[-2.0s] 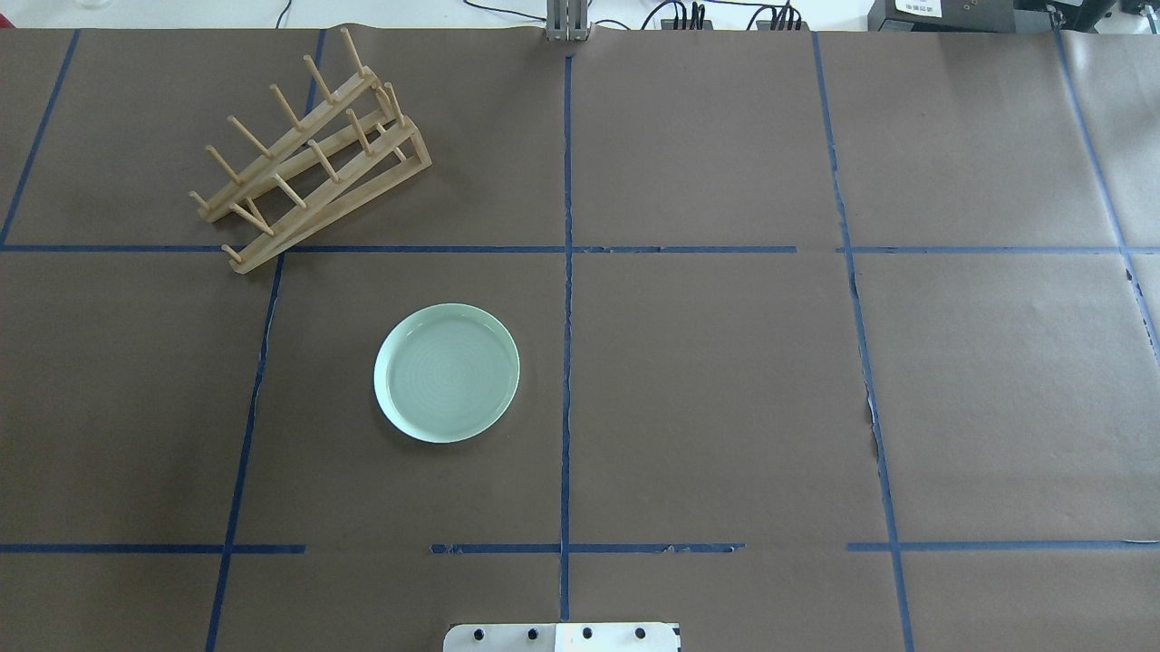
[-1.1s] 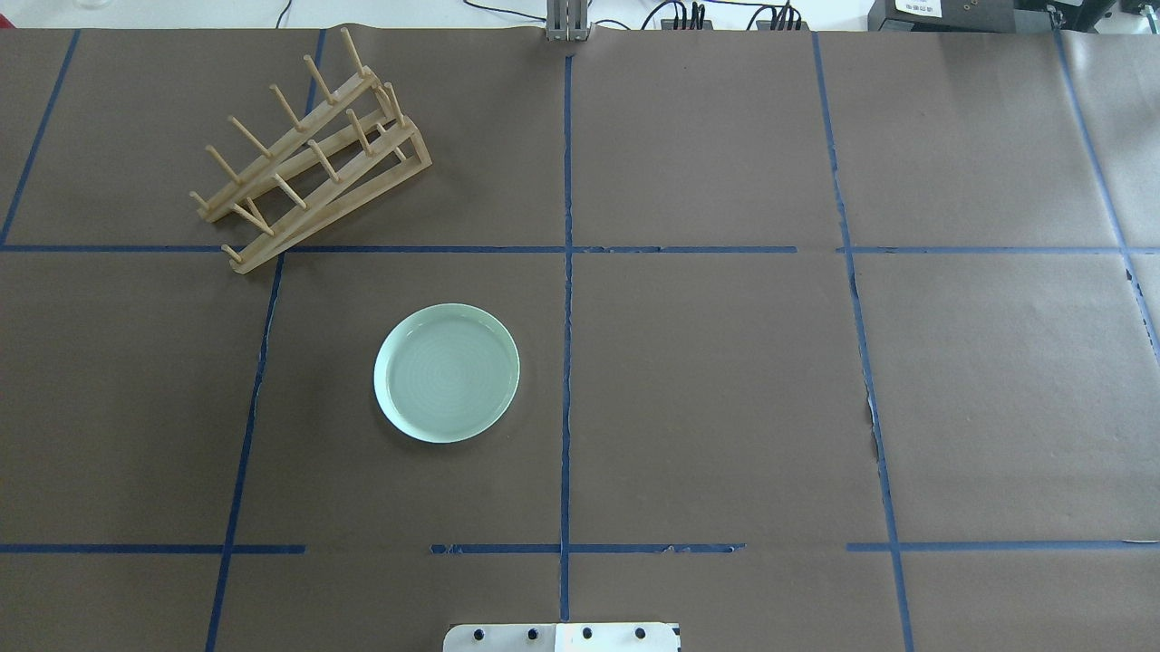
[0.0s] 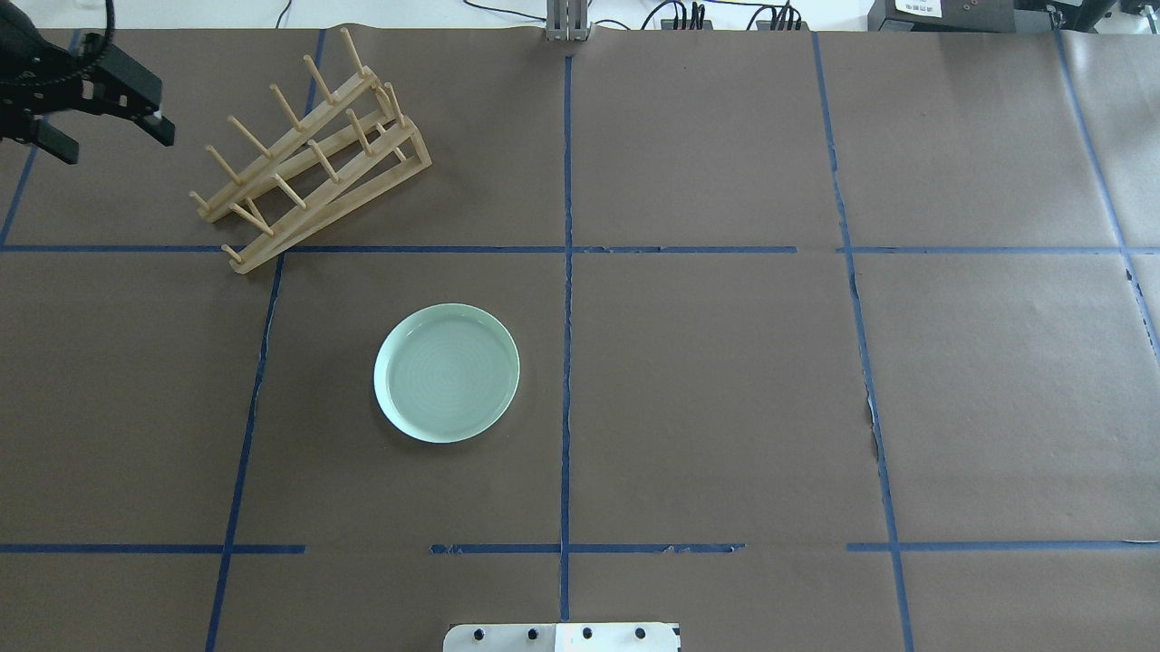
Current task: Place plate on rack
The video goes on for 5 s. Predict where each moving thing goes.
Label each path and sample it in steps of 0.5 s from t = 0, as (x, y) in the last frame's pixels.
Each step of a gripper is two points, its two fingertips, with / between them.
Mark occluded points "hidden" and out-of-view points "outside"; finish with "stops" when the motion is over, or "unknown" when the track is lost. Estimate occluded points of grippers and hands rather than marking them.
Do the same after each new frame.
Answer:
pale green plate: (448, 373) (448, 373) (448, 373) (448, 373) (448, 373) (448, 373) (448, 373) (446, 373) (436, 370) (400, 335) (263, 159)
robot's left gripper: (79, 154)/(170, 139) (265, 245)/(354, 233) (343, 297)/(428, 292) (401, 342)/(478, 337) (441, 363)/(511, 357) (464, 369)/(531, 362) (476, 370)/(532, 364) (491, 369)/(521, 366) (506, 364)/(510, 363) (458, 284)/(461, 283) (339, 111)/(342, 111)

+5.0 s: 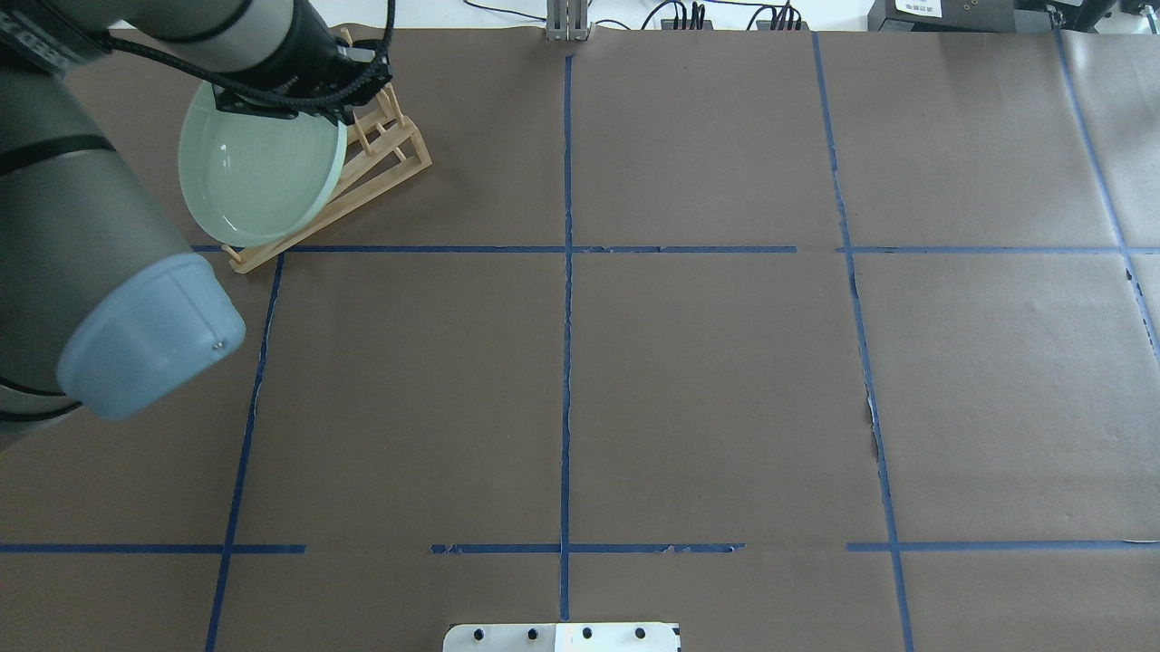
pale green plate: (263, 159) (182, 56) (123, 12) (124, 14) (159, 6) (231, 15) (271, 18) (306, 19) (327, 22) (333, 34) (336, 45)
robot's left gripper: (339, 111)/(342, 111) outside outside outside outside outside outside outside outside outside outside

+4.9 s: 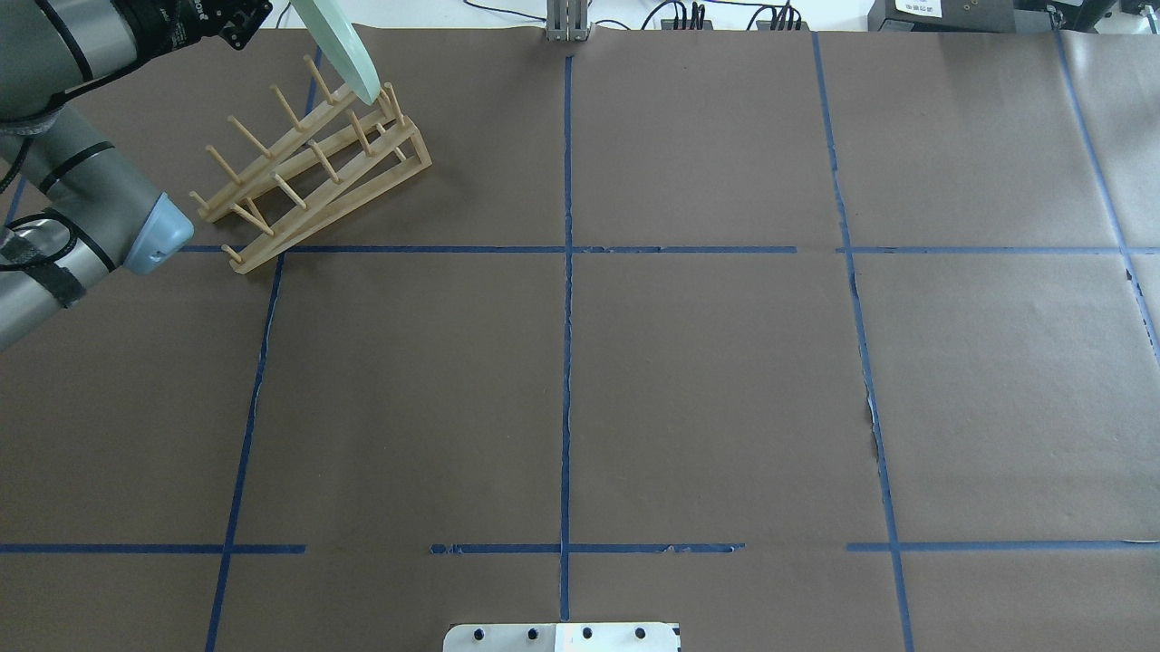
pale green plate: (335, 40) (339, 60) (344, 68) (353, 69) stops
robot's left gripper: outside outside (318, 3)/(318, 1) (320, 31)/outside (311, 45)/outside (272, 32)/outside (164, 26)/(221, 1) (40, 14)/(124, 23) outside outside outside

